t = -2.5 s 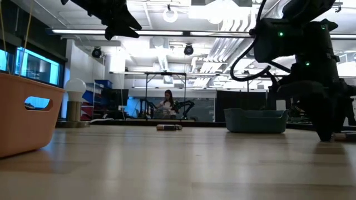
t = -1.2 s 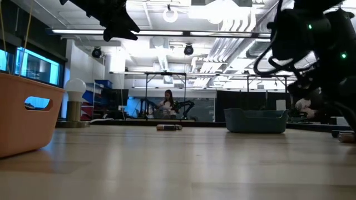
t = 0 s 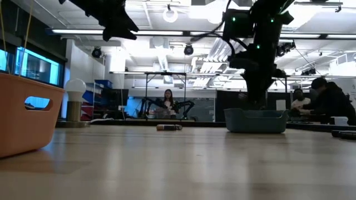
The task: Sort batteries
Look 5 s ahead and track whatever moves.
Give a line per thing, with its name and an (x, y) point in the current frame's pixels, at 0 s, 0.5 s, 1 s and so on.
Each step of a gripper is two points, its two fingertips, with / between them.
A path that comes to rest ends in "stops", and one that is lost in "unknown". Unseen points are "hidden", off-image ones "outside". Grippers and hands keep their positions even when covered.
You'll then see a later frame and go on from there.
dark battery: (175, 127) (175, 127) (175, 127) (178, 127) (189, 124) (230, 103) (258, 101) hidden hidden hidden hidden
copper and black battery: (352, 136) (352, 136) (352, 136) (352, 136) (352, 136) (352, 136) (352, 136) (352, 136) (352, 136) (337, 128) (274, 100)
robot's left gripper: (136, 38)/(138, 31) (126, 28)/(127, 21) (131, 42)/(131, 32) (131, 43)/(131, 33) (131, 43)/(131, 33) (130, 45)/(130, 35) (130, 46)/(130, 36) (130, 47)/(131, 37) stops
robot's right gripper: (251, 103)/(253, 104) (235, 100)/(244, 103) (178, 103)/(188, 105) (175, 126)/(185, 126) (189, 129)/(190, 129) (230, 99)/(231, 99) (257, 107)/(263, 107) (293, 94)/(301, 95) outside outside (260, 95)/(261, 95)

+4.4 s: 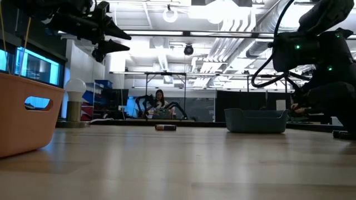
copper and black battery: (352, 136) (275, 97) (270, 109) hidden hidden hidden hidden hidden hidden hidden hidden
copper and black battery: (166, 127) (166, 127) (166, 127) (166, 127) (166, 127) (166, 127) (166, 127) (170, 128) (173, 128) (189, 112) (205, 97)
robot's right gripper: outside (266, 97)/(268, 98) (259, 107)/(265, 108) (207, 78)/(215, 87) (164, 110)/(169, 113) (159, 121)/(161, 120) (162, 124)/(163, 123) (164, 132)/(165, 131) (167, 134)/(167, 133) (147, 105)/(148, 105) (199, 99)/(200, 99)

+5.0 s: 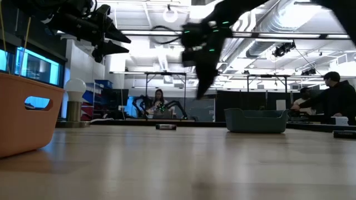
robot's left gripper: (129, 51)/(131, 43) (129, 51)/(131, 42) (129, 51)/(131, 42) (129, 51)/(131, 42) (129, 51)/(131, 43) (128, 54)/(130, 45) (128, 54)/(130, 45) (129, 59)/(132, 51) stops
robot's right gripper: (199, 99)/(200, 99) (247, 105)/(247, 105) (249, 79)/(251, 82) outside outside outside outside outside outside outside outside

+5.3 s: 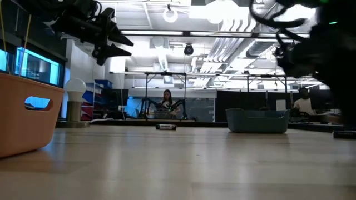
copper and black battery: (342, 119) (258, 100) hidden hidden hidden hidden hidden hidden hidden hidden hidden
dark battery: hidden hidden hidden hidden hidden hidden (171, 120) (188, 103) (242, 100) hidden hidden
robot's left gripper: (131, 54)/(133, 46) (135, 39)/(136, 29) (145, 31)/(145, 19) (139, 20)/(139, 20) (140, 18)/(140, 18) (140, 19)/(140, 19) (140, 18)/(140, 18) (140, 18)/(140, 18) (140, 17)/(140, 17) (140, 17)/(140, 17) (140, 20)/(140, 20)
robot's right gripper: (346, 124)/(349, 124) (254, 105)/(256, 105) (236, 103)/(244, 105) (165, 95)/(170, 99) (158, 121)/(163, 122) (162, 125)/(167, 126) (173, 130)/(174, 130) (185, 98)/(186, 98) (256, 91)/(257, 91) (261, 105)/(268, 105) (320, 103)/(326, 103)

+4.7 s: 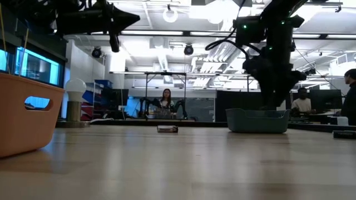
black battery: (345, 134) (345, 134) (345, 134) (332, 126) (288, 115) hidden hidden hidden hidden hidden hidden
robot's left gripper: (140, 18)/(140, 18) (140, 22)/(140, 22) (140, 24)/(140, 24) (140, 26)/(140, 26) (140, 27)/(140, 27) (140, 28)/(140, 28) (140, 32)/(140, 32) (140, 31)/(140, 31) (140, 32)/(140, 32) (140, 34)/(140, 34) (140, 37)/(140, 37)
robot's right gripper: (267, 105)/(277, 106) (342, 119)/(346, 118) (349, 137)/(350, 134) (352, 139)/(352, 138) (265, 104)/(268, 104) (245, 91)/(254, 99) outside outside outside outside outside

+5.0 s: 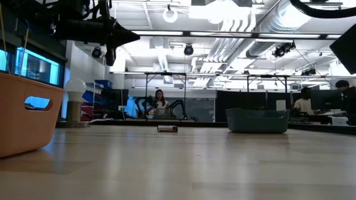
copper and black battery: hidden hidden (342, 148) (248, 101) (252, 86) (251, 99) hidden hidden hidden hidden hidden
black and silver battery: hidden hidden hidden hidden hidden (355, 137) (349, 136) (347, 134) stops
dark battery: hidden hidden hidden hidden hidden hidden hidden hidden (167, 127) (198, 101) (243, 101)
robot's left gripper: (140, 37)/(140, 37) (140, 40)/(140, 40) (140, 40)/(140, 40) (140, 40)/(140, 40) (140, 40)/(140, 40) (140, 40)/(140, 40) (152, 40)/(152, 40) outside (141, 10)/(141, 10) (141, 7)/(141, 7) (144, 11)/(144, 11)
robot's right gripper: outside outside (337, 166)/(332, 165) (253, 106)/(252, 106) (252, 89)/(254, 89) (248, 95)/(254, 95) (201, 69)/(207, 76) (163, 118)/(167, 119) (169, 139)/(170, 138) (197, 102)/(197, 102) (244, 98)/(246, 99)

